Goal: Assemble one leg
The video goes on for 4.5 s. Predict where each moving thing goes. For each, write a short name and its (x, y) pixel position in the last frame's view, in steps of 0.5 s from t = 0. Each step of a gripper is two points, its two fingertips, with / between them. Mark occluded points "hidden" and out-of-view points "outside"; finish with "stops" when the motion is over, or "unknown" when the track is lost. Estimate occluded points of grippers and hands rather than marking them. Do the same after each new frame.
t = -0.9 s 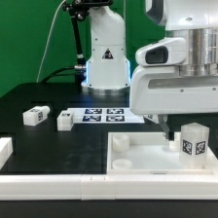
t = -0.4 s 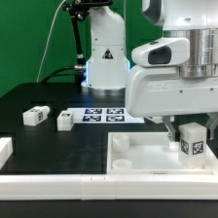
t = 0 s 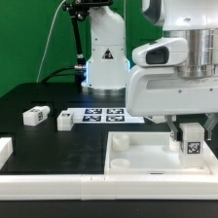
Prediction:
white table leg with markers: (192, 146) (192, 146) (193, 146) (193, 146) (193, 146) (193, 146) (193, 146) (193, 146) (192, 146) (175, 146)
white square tabletop: (157, 155) (159, 155) (159, 155) (159, 155) (159, 155) (159, 155) (159, 155) (159, 155) (158, 154) (144, 151)
gripper: (181, 140)/(200, 139) (185, 138)/(203, 141) (189, 137)/(202, 142) (190, 137)/(201, 143) (182, 135)/(216, 144) (175, 141)/(216, 141) (174, 143)/(212, 139) (184, 142)/(202, 140) (182, 140)/(200, 142) (169, 139)/(186, 144)

